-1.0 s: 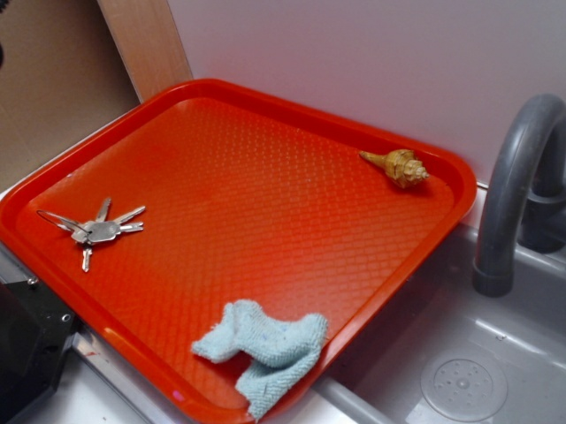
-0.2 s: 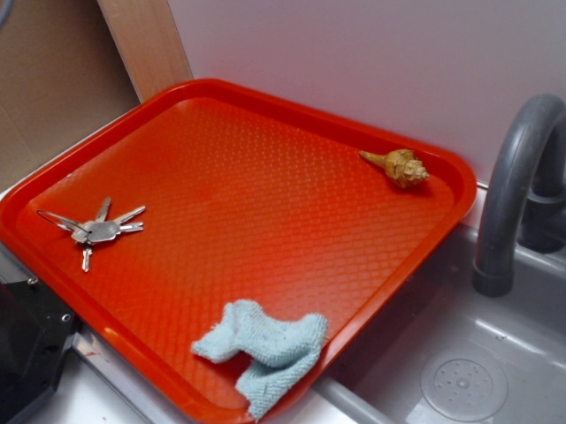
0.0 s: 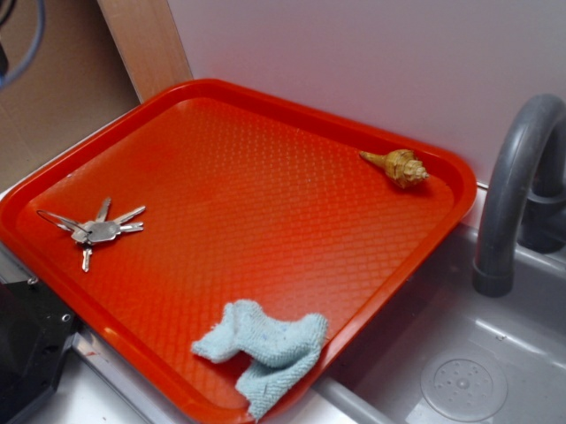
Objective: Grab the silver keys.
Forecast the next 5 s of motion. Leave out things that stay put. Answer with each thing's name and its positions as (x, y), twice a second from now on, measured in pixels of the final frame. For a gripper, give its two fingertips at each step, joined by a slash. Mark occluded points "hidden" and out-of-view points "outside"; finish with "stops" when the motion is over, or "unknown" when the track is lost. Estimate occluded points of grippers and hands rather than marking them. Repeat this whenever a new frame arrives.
robot's right gripper: outside (64, 177)/(44, 224) (67, 177)/(47, 224) (69, 234)/(49, 271) (61, 235)/(48, 263) (52, 191)/(48, 204) (55, 182)/(51, 196) (46, 162)/(37, 194) (78, 186)/(60, 230) (82, 214)/(67, 248) (75, 223)/(69, 238)

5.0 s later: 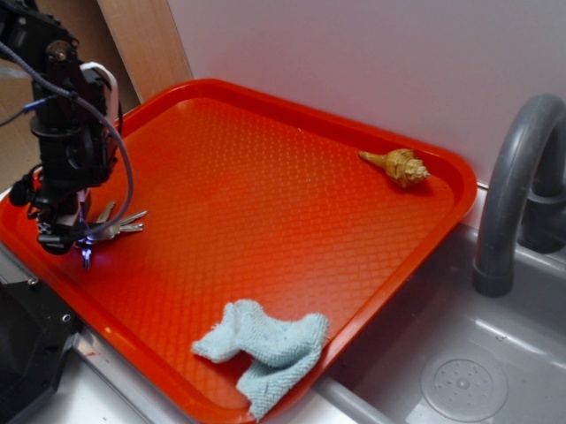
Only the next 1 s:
silver keys: (93, 231) (130, 159) (167, 87)
robot's right gripper: (75, 223)/(69, 238) (92, 158)/(90, 169) (173, 33)/(184, 36)

